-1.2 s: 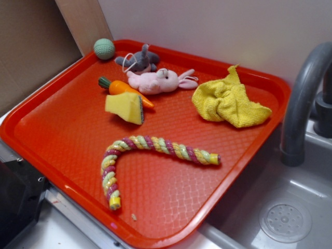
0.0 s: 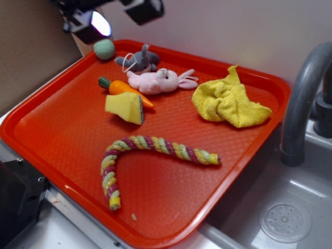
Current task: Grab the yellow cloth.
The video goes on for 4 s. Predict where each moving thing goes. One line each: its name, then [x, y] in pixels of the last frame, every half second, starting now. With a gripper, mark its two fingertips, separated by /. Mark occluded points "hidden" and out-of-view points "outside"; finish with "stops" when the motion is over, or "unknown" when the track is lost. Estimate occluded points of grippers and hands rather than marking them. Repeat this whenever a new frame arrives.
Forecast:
yellow cloth: [229, 102] [229, 102] [229, 102] [229, 102] [229, 102] [231, 101] [230, 99] [172, 59] [136, 35]
robot's right gripper: [112, 39]/[152, 22] [150, 63]/[191, 51] [151, 63]/[191, 51] [177, 72]/[216, 62] [204, 89]/[241, 83] [223, 96]/[243, 94] [227, 94]/[238, 93] [178, 36]/[190, 31] [131, 8]/[145, 2]

